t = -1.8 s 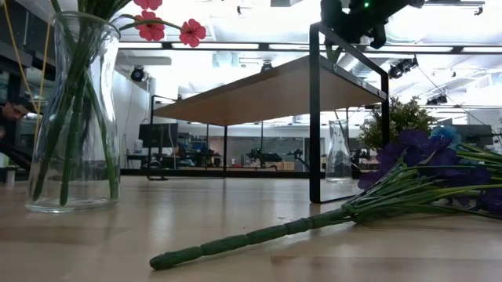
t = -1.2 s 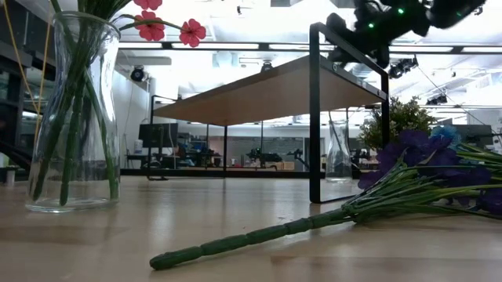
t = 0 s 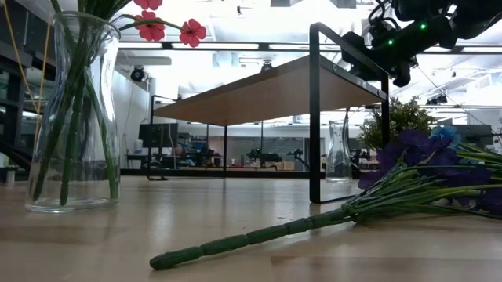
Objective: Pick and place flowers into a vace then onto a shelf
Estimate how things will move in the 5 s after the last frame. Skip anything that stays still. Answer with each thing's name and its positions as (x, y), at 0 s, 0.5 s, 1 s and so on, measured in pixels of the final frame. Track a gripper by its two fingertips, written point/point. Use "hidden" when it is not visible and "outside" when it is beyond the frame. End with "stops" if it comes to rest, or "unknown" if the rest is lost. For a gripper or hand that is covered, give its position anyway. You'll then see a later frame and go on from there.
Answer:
single green-stemmed flower: (345, 117) (345, 117) (345, 117) (345, 118) (345, 118) (345, 123) (337, 125) stops
robot's right gripper: (345, 78)/(346, 78) (343, 77)/(345, 78) (339, 77)/(348, 82) (337, 77)/(347, 81) (337, 73)/(347, 77) (345, 58)/(356, 64) (349, 53)/(362, 62) (346, 50)/(357, 61) (359, 13)/(359, 34) outside outside

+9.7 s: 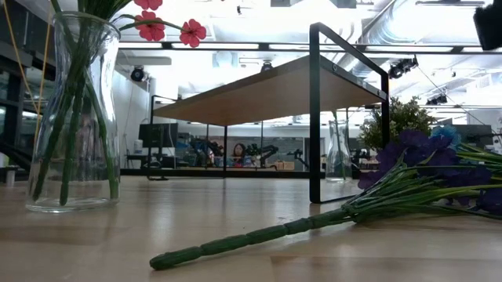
blue flower bunch: (482, 157) (482, 157) (482, 157) (482, 157) (482, 157) (483, 157) (479, 155) (473, 151) (470, 142) (467, 125) (460, 84)

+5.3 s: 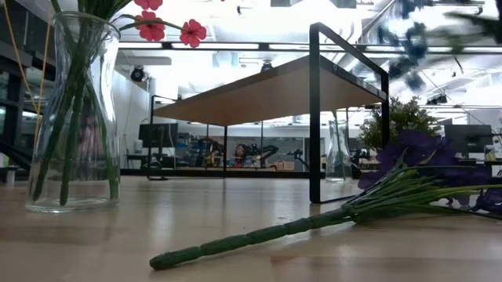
blue flower bunch: (451, 38) hidden hidden hidden (380, 3) (390, 2) (400, 2) (419, 1) (436, 1) (452, 2) (453, 4)
robot's right gripper: outside outside outside outside outside outside outside outside outside outside (452, 2)/(452, 3)

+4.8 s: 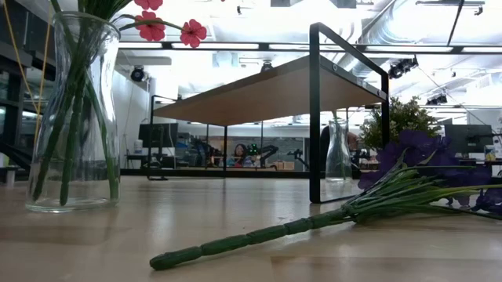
blue flower bunch: (461, 3) (440, 5) (420, 6) (399, 10) (380, 16) (372, 27) (363, 45) (361, 50) (359, 54) (357, 60) (354, 67)
robot's right gripper: outside (435, 11)/(435, 11) (409, 20)/(409, 20) (389, 17)/(389, 17) (367, 34)/(368, 34) (356, 49)/(357, 49) (346, 64)/(346, 64) (346, 64)/(346, 64) (346, 64)/(346, 64) (348, 70)/(348, 70) (349, 76)/(349, 76)

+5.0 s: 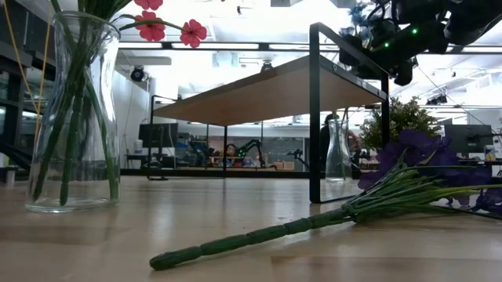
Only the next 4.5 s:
blue flower bunch: (354, 67) (347, 83) (343, 92) (343, 97) (344, 104) (345, 108) stops
robot's right gripper: (349, 76)/(349, 76) (339, 89)/(340, 89) (335, 89)/(338, 90) (331, 93)/(335, 95) (342, 91)/(346, 93) (344, 96)/(353, 101) (344, 102)/(354, 108) (363, 91)/(372, 100) (378, 57)/(379, 76) outside/(385, 16)

